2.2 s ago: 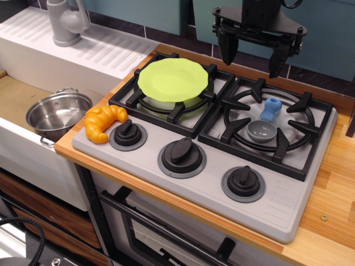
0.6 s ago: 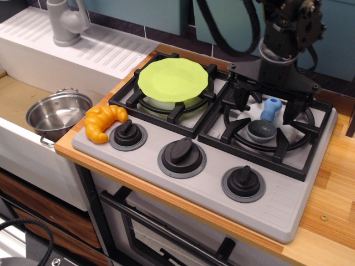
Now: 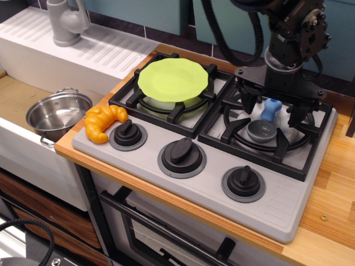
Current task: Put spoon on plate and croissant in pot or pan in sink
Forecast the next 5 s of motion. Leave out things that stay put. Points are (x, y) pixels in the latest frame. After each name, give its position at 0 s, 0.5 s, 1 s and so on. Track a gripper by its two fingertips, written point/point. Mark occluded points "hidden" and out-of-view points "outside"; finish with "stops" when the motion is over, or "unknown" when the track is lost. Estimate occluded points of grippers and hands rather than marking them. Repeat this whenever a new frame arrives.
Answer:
grey spoon with blue handle: (265, 121) (265, 121) (265, 121) (261, 119) (257, 117) (254, 113) (231, 78) (205, 64) (191, 68) (177, 73) (169, 76)
black robot gripper: (248, 114)/(292, 126) (250, 112)/(294, 125) (249, 115)/(292, 129) (249, 118)/(280, 129) (249, 119)/(270, 127) (246, 115)/(267, 123) (225, 80)/(244, 88) (201, 63)/(221, 73) (189, 64)/(211, 75) (177, 65)/(202, 76) (168, 62)/(196, 75)

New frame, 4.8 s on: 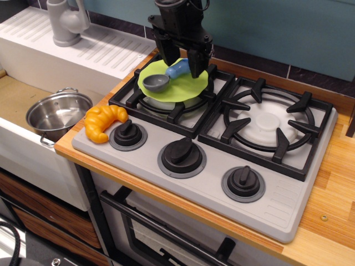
black robot gripper: (170, 65)/(196, 78) (165, 55)/(195, 69) (159, 35)/(189, 50) (151, 37)/(181, 52) (107, 45)/(138, 61) (85, 65)/(119, 81) (75, 87)/(111, 103) (76, 98)/(111, 113) (76, 107)/(111, 121) (77, 114)/(111, 127) (82, 122)/(109, 133)

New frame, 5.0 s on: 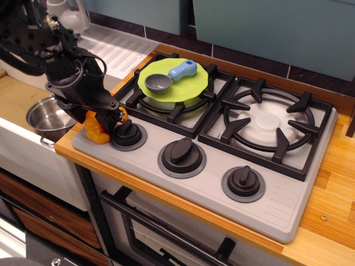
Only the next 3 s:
orange toy croissant: (103, 122) (101, 98) (86, 73) (62, 71) (55, 92) (58, 108) (59, 114)
black robot gripper: (82, 122)/(109, 133) (81, 100)/(105, 108) (66, 75)/(90, 83) (43, 73)/(66, 81) (35, 84)/(58, 93) (33, 72)/(61, 82) (30, 45)/(61, 58)

